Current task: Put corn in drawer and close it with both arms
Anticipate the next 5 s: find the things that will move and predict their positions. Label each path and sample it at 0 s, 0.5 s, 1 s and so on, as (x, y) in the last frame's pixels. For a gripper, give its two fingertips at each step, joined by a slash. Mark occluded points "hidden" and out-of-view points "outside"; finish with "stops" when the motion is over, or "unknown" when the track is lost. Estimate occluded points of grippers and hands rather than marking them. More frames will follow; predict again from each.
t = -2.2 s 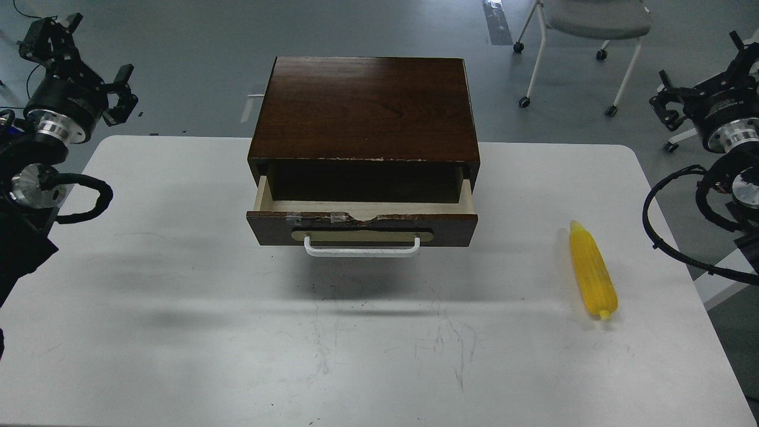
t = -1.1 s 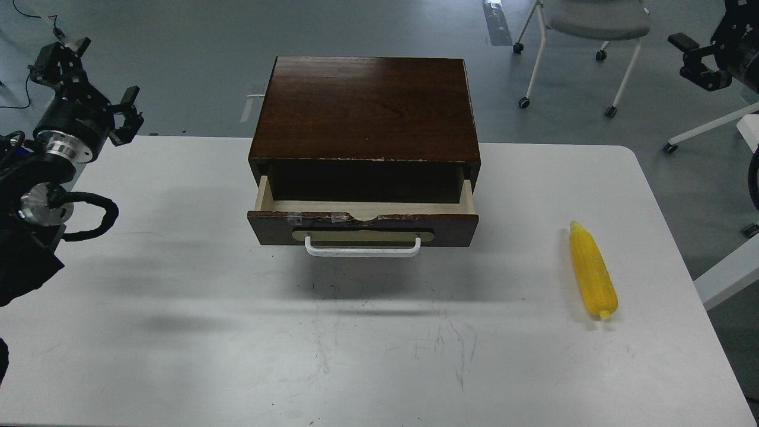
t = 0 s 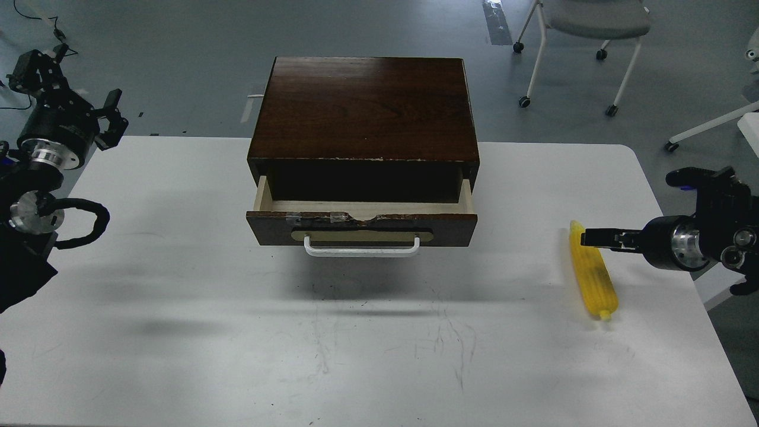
yellow corn cob: (593, 270) (593, 270) (601, 182) (575, 76) (411, 88) (358, 163) (358, 192) (356, 191) (352, 190) (362, 202) (361, 207)
robot's left gripper: (51, 45)/(104, 86) (49, 45)/(102, 85) (40, 46)/(94, 87) (32, 45)/(86, 87) (22, 60)/(76, 101) (17, 63)/(72, 103) (15, 66)/(69, 106) (6, 58)/(64, 98) outside/(15, 14) outside outside
robot's right gripper: (583, 241)/(627, 247) (572, 264)/(588, 265) (597, 225)/(597, 225) (576, 49)/(576, 49) (375, 94)/(375, 94) (364, 196)/(364, 186) (358, 211)/(359, 170) (345, 188)/(354, 128) (409, 54)/(454, 27) outside/(594, 7) outside/(679, 21)

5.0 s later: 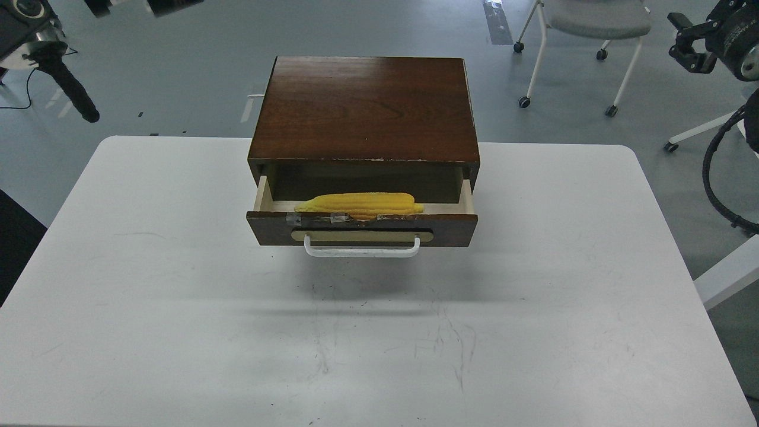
yellow corn cob: (361, 208) (361, 208) (361, 208) (361, 208) (361, 208) (361, 198) (361, 195) stops
wooden drawer with white handle: (363, 211) (363, 211) (363, 211) (363, 211) (363, 211) (362, 204) (361, 200) (362, 196) stops
robot's left gripper: outside (423, 167)/(423, 167) (438, 263)/(438, 263) (407, 274)/(407, 274) (395, 258)/(395, 258) (379, 230)/(379, 230) (366, 216)/(366, 216) (367, 212)/(367, 212) (367, 210)/(367, 210) (374, 232)/(374, 232) (358, 223)/(358, 223)
robot's right gripper: outside/(679, 23) (728, 62)/(664, 92) (720, 96)/(660, 125) (732, 101)/(672, 131) (725, 101)/(667, 132) (727, 101)/(668, 132) (742, 101)/(683, 133) stops

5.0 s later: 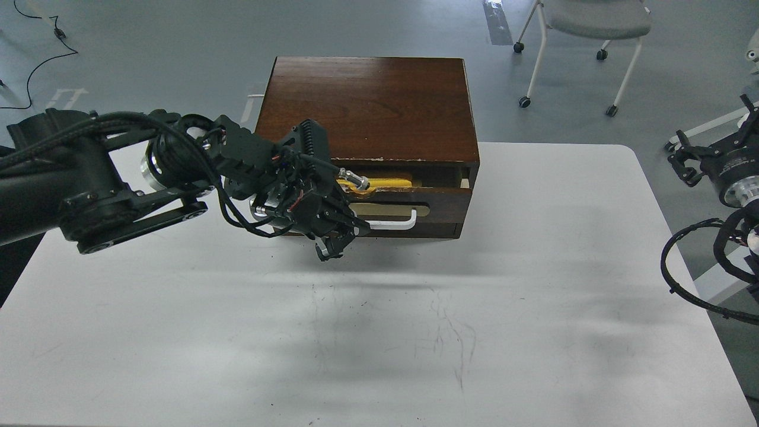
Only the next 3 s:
wooden drawer with white handle: (362, 191) (363, 180) stops
robot's left gripper: (358, 223)/(358, 223) (343, 207)/(343, 207) (334, 198)/(334, 198) (393, 166)/(367, 126) outside outside (43, 90)/(99, 124)
robot's right gripper: (743, 100)/(683, 131) (744, 100)/(684, 131) (750, 99)/(689, 130) (757, 97)/(696, 129) outside/(717, 101) outside/(698, 92) (710, 88)/(649, 111)

